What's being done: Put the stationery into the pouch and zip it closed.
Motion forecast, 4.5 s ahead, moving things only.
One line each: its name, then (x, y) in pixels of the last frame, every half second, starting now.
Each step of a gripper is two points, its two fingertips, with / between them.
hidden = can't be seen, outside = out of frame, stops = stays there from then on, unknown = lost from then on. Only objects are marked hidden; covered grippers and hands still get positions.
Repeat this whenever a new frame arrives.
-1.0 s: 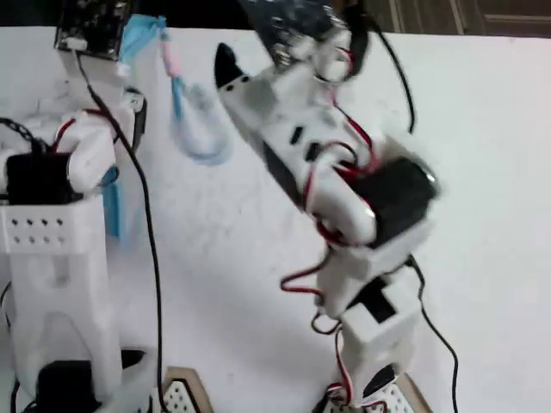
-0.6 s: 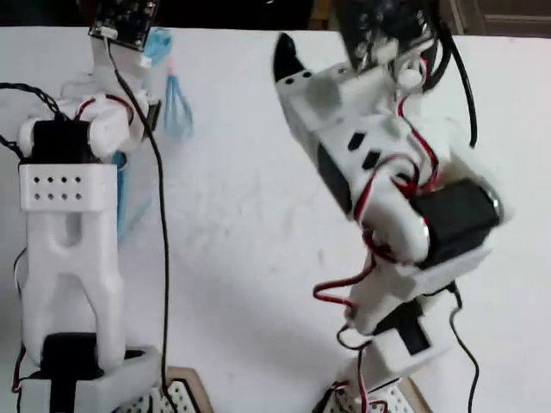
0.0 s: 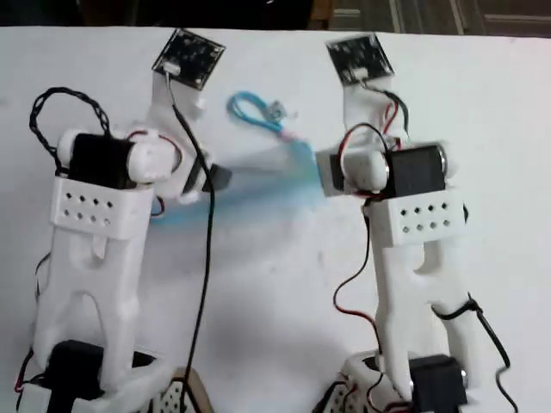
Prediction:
clear pouch with blue trim: (231, 191) (241, 207) stops
left gripper: (231, 175)/(179, 168) (160, 193)/(132, 193) (133, 226)/(123, 225) (138, 240)/(129, 239) (143, 253)/(134, 252) (148, 267)/(139, 265) stops
right gripper: (324, 167)/(358, 161) (312, 225)/(332, 214) (315, 242)/(331, 240) (329, 253)/(344, 251) (344, 264)/(356, 261) (358, 274)/(369, 272) stops

